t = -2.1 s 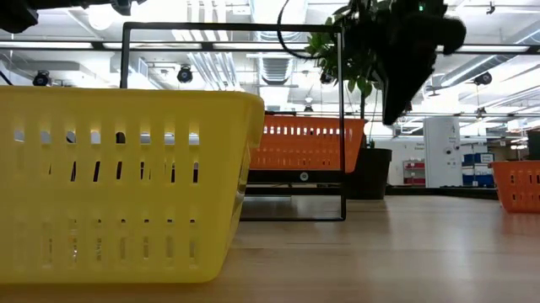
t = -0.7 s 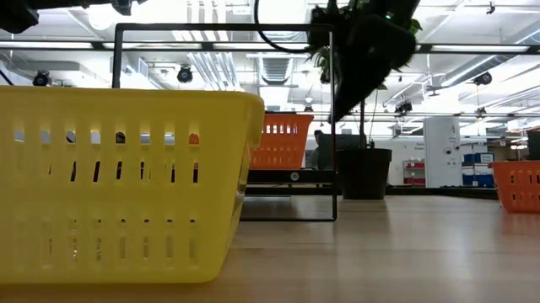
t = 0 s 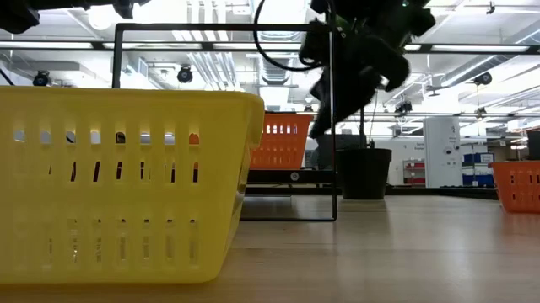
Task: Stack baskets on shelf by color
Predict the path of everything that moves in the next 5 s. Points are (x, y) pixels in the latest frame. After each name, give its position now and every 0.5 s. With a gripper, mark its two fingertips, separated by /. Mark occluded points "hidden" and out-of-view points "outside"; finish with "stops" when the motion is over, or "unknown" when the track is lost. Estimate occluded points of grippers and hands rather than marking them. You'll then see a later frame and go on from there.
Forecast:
orange plastic basket: (246, 142) (235, 143) stops
robot's left gripper: outside outside (188, 12)/(188, 11) (168, 77)/(168, 77) (170, 82)/(170, 82) (170, 88)/(170, 88) (172, 130)/(172, 130) (185, 139)/(185, 139) (188, 137)/(189, 137) (171, 107)/(171, 107) (135, 143)/(135, 143)
robot's right gripper: (309, 136)/(309, 136) (303, 125)/(303, 125) (322, 107)/(322, 107) (313, 126)/(313, 126) (301, 145)/(301, 145) (287, 143)/(287, 143) (293, 141)/(293, 141) (294, 141)/(294, 141) (294, 141)/(294, 141) (307, 114)/(307, 114) (329, 78)/(329, 78)

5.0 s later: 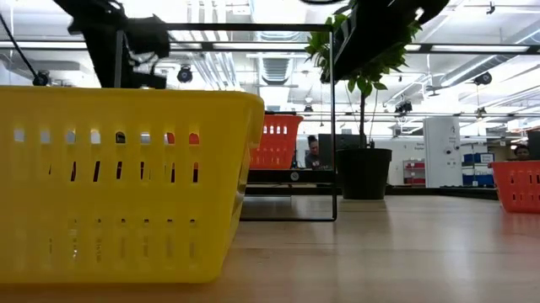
orange plastic basket: hidden hidden hidden hidden (128, 138) (155, 79) (198, 38) (214, 49) (221, 64) (244, 90) (242, 90)
robot's left gripper: (135, 143)/(135, 143) (120, 152)/(109, 154) (122, 167)/(111, 169) (116, 173)/(115, 173) (106, 110)/(106, 110) (156, 16)/(156, 16) outside (214, 7)/(214, 7) (221, 20)/(220, 18) (223, 20)/(222, 18) outside
robot's right gripper: (329, 78)/(329, 78) (336, 68)/(336, 68) (341, 65)/(341, 65) (346, 60)/(346, 60) (356, 55)/(356, 55) (359, 49)/(359, 49) (365, 64)/(365, 64) (367, 66)/(367, 66) (367, 67)/(367, 67) (367, 67)/(367, 67) (361, 63)/(361, 63)

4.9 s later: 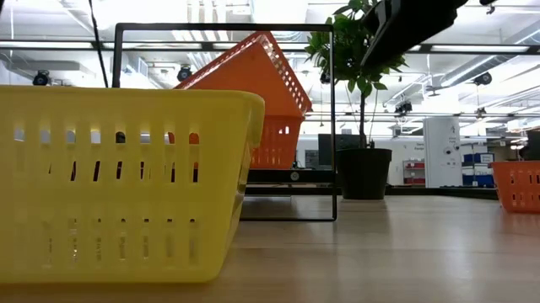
orange plastic basket: (242, 90) (242, 90) (242, 90) (242, 90) (242, 90) (242, 90) (241, 88) (241, 88) (241, 88) (238, 85) (232, 78)
robot's right gripper: (365, 68)/(365, 68) (341, 24)/(339, 28) outside outside (222, 15)/(231, 33) (224, 33)/(233, 51) (226, 37)/(232, 49) (224, 36)/(234, 53) (220, 62)/(229, 77) (221, 66)/(226, 72) (221, 43)/(221, 43)

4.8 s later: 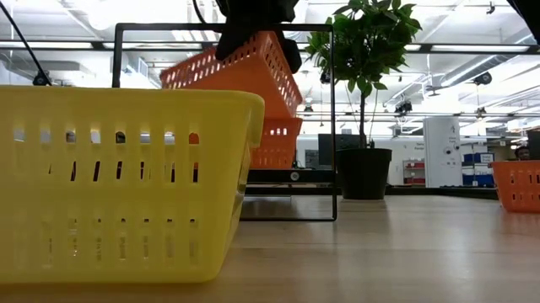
orange plastic basket: (237, 144) (237, 144) (237, 144) (237, 144) (238, 144) (241, 144) (247, 143) (251, 141) stops
orange plastic basket: (234, 81) (229, 74) (225, 66) (228, 88) (231, 97) (236, 107) (246, 121) (251, 136) stops
black metal shelf: (223, 127) (223, 127) (223, 127) (223, 127) (223, 127) (226, 126) (232, 125) (241, 123) (241, 123) (242, 120) (242, 118)
robot's right gripper: (220, 61)/(221, 62) (230, 18)/(230, 18) (239, 46)/(239, 46) (243, 87)/(243, 87) (243, 100)/(243, 100) (243, 100)/(243, 100) (253, 96)/(254, 97) (249, 58)/(249, 61) (251, 72)/(251, 72) (253, 121)/(253, 121) (249, 84)/(249, 84)

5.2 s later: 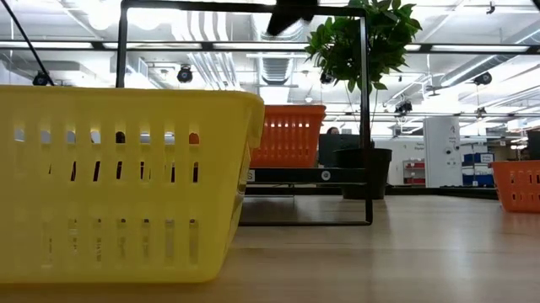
robot's left gripper: outside (182, 14)/(182, 14) (209, 63)/(209, 63) (211, 101)/(211, 101) (195, 101)/(195, 101) (187, 95)/(187, 95) (203, 86)/(203, 86) (199, 42)/(199, 42) (189, 79)/(189, 79) (203, 103)/(203, 103) (205, 106)/(205, 106)
robot's right gripper: (268, 41)/(268, 41) outside outside outside outside outside outside (335, 20)/(335, 20) (301, 59)/(301, 59) (292, 103)/(292, 103) (289, 122)/(289, 122)

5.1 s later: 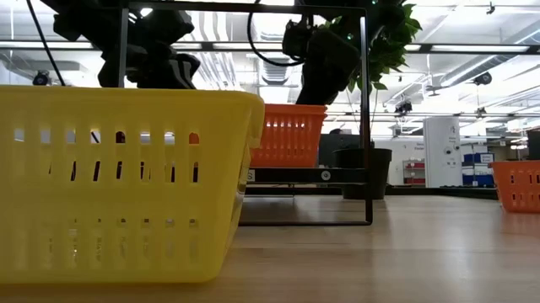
robot's left gripper: (205, 106)/(205, 106) (200, 109)/(200, 109) (196, 105)/(196, 105) (203, 123)/(203, 123) (202, 126)/(202, 126) (197, 90)/(197, 90) (174, 27)/(174, 27) (77, 86)/(77, 86) (35, 130)/(35, 130) (10, 150)/(10, 150) (44, 162)/(44, 162)
robot's right gripper: (289, 121)/(289, 121) (292, 124)/(292, 124) (289, 122)/(289, 122) (288, 121)/(288, 121) (288, 120)/(288, 120) (294, 97)/(294, 97) (315, 44)/(315, 44) (334, 7)/(334, 7) (335, 11)/(335, 11) (334, 19)/(334, 19) (332, 19)/(332, 19)

